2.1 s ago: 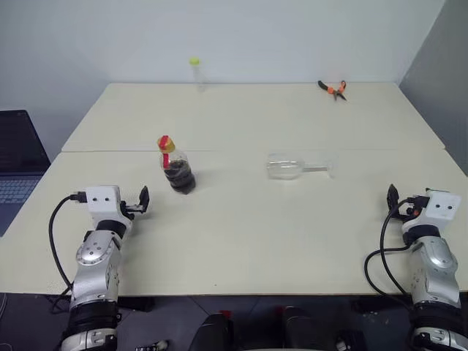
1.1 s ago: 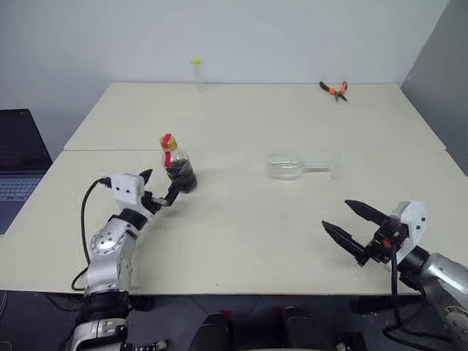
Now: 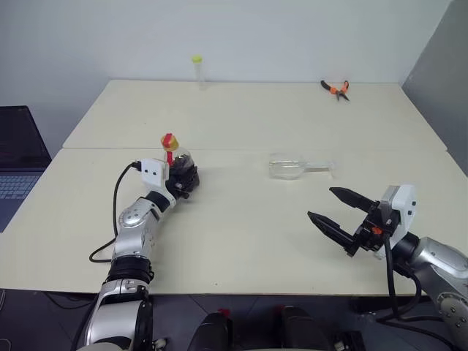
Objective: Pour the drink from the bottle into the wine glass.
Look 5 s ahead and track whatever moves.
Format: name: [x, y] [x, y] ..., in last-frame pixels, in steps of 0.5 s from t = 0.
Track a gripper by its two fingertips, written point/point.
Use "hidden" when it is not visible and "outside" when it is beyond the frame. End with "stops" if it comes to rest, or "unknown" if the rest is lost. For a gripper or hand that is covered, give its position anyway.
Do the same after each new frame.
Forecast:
plastic bottle of dark drink: [178, 167] [223, 175] [271, 206] [278, 210] [280, 211] [282, 212] [287, 214] [291, 210] [292, 207] [289, 205] [295, 211]
yellow bottle cap with red stripe: [167, 142] [218, 149] [276, 180] [288, 187] [290, 188] [292, 190] [297, 194] [300, 190] [301, 187] [299, 185] [306, 189]
left gripper: [175, 162]/[197, 169] [221, 174]/[237, 186] [276, 202]/[281, 218] [282, 206]/[288, 222] [285, 207]/[291, 222] [288, 208]/[293, 223] [293, 211]/[298, 226] [297, 207]/[301, 222] [298, 204]/[302, 218] [295, 203]/[300, 217] [300, 208]/[304, 223]
right gripper: [307, 212]/[329, 189] [306, 219]/[328, 195] [300, 221]/[323, 196] [276, 203]/[298, 174] [280, 197]/[293, 176] [284, 195]/[290, 178] [290, 202]/[300, 175] [286, 197]/[310, 173] [284, 189]/[310, 174] [287, 187]/[303, 176] [299, 198]/[306, 178]

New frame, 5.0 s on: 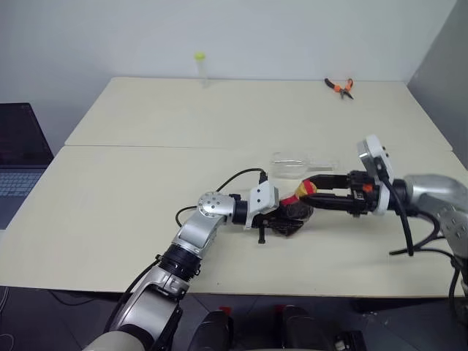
yellow bottle cap with red stripe: [306, 189] [310, 186] [310, 185] [309, 186] [309, 186] [309, 186] [309, 186] [310, 184] [327, 182] [361, 191] [368, 222]
right gripper: [299, 198]/[306, 178] [282, 184]/[307, 161] [305, 193]/[330, 174] [303, 199]/[325, 175] [300, 190]/[325, 171] [314, 204]/[337, 186] [296, 195]/[316, 176] [295, 184]/[313, 173] [313, 180]/[329, 174] [348, 188]/[365, 183] [355, 218]/[375, 216]

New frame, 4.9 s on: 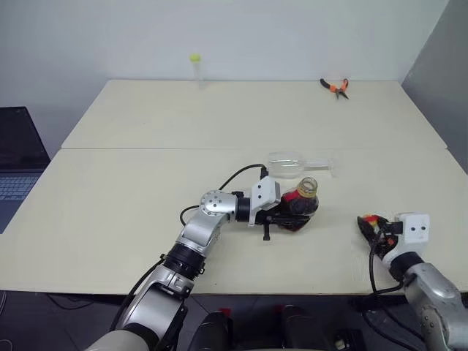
plastic bottle of dark drink: [300, 205] [298, 200] [250, 180] [202, 160] [170, 150] stops
yellow bottle cap with red stripe: [370, 221] [361, 226] hidden hidden hidden hidden hidden hidden hidden hidden hidden
clear wine glass: [298, 166] [298, 166] [298, 166] [298, 166] [298, 166] [298, 166] [298, 166] [298, 166] [298, 166] [297, 162] [291, 145]
left gripper: [305, 203]/[310, 217] [303, 199]/[309, 214] [250, 180]/[261, 189] [197, 161]/[214, 165] [165, 154]/[187, 155] [165, 170]/[191, 172] [178, 188]/[206, 195] [212, 182]/[234, 197] [246, 176]/[263, 200] [238, 180]/[256, 202] [220, 182]/[238, 203]
right gripper: [358, 216]/[375, 215] [346, 224]/[376, 220] [307, 219]/[331, 204] [267, 213]/[287, 187] [247, 209]/[264, 178] [262, 215]/[280, 185] [283, 209]/[305, 182] [298, 188]/[312, 162] [314, 167]/[319, 143] [314, 166]/[319, 151] [302, 160]/[308, 154]

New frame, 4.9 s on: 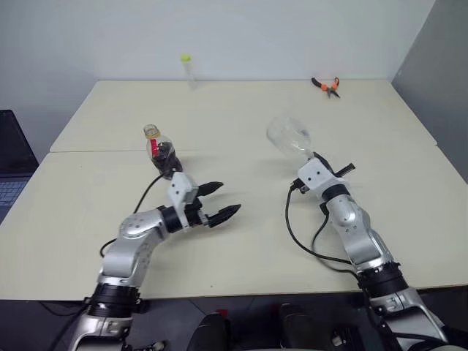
plastic bottle of dark drink: [170, 151] [170, 151] [170, 151] [170, 151] [170, 151] [170, 151] [170, 151] [170, 151] [170, 151] [170, 151] [175, 123]
clear wine glass: [295, 144] [273, 147] [265, 154] [272, 156] stops
left gripper: [224, 184]/[241, 205] [207, 177]/[225, 198] [198, 165]/[217, 188] [203, 152]/[222, 178] [209, 145]/[229, 174] [196, 161]/[218, 183] [177, 182]/[203, 195] [155, 164]/[184, 173] [162, 153]/[192, 156] [166, 153]/[187, 154] [173, 128]/[192, 130]
right gripper: [309, 159]/[314, 152] [274, 163]/[282, 160] [259, 170]/[269, 169] [249, 181]/[270, 169] [255, 186]/[276, 172] [264, 199]/[283, 177] [273, 214]/[290, 184] [271, 215]/[288, 184] [271, 216]/[287, 186] [271, 216]/[289, 186] [273, 207]/[293, 178]

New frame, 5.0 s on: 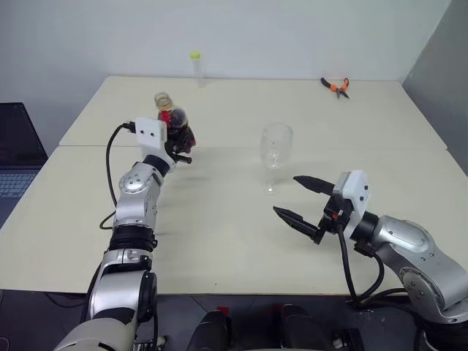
plastic bottle of dark drink: [175, 123] [217, 113] [240, 107] [246, 106] [249, 105] [249, 103] [248, 102] [249, 101] [250, 100] stops
left gripper: [173, 128]/[192, 130] [208, 113]/[223, 123] [230, 100]/[239, 115] [237, 92]/[241, 109] [239, 89]/[243, 107] [241, 87]/[244, 105] [241, 86]/[243, 104] [244, 86]/[245, 103] [248, 86]/[247, 103] stops
right gripper: [273, 207]/[293, 178] [271, 180]/[295, 155] [269, 162]/[297, 141] [269, 156]/[299, 137] [271, 154]/[301, 137] [268, 154]/[298, 137] [265, 156]/[295, 139] [266, 159]/[296, 142] stops

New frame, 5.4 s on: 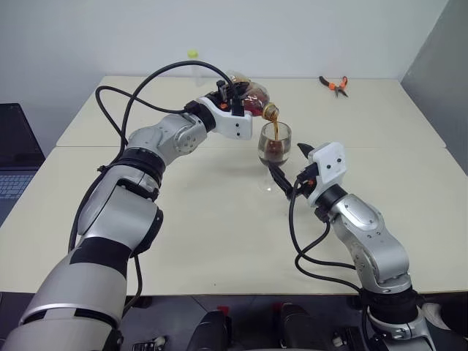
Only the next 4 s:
plastic bottle of dark drink: [249, 96] [249, 96] [249, 96] [249, 97] [252, 97] [228, 110] [183, 135] [164, 147] [163, 148]
left gripper: [249, 83]/[246, 100] [249, 83]/[246, 100] [249, 84]/[246, 101] [249, 85]/[246, 102] [252, 84]/[250, 102] [223, 106]/[233, 118] [177, 139]/[196, 142] [157, 152]/[180, 151] [150, 158]/[179, 161]
right gripper: [268, 162]/[297, 144] [268, 163]/[297, 144] [268, 164]/[297, 146] [268, 164]/[297, 146] [268, 166]/[296, 148] [262, 182]/[288, 158] [251, 190]/[273, 160] [243, 190]/[264, 159] [256, 191]/[279, 163]

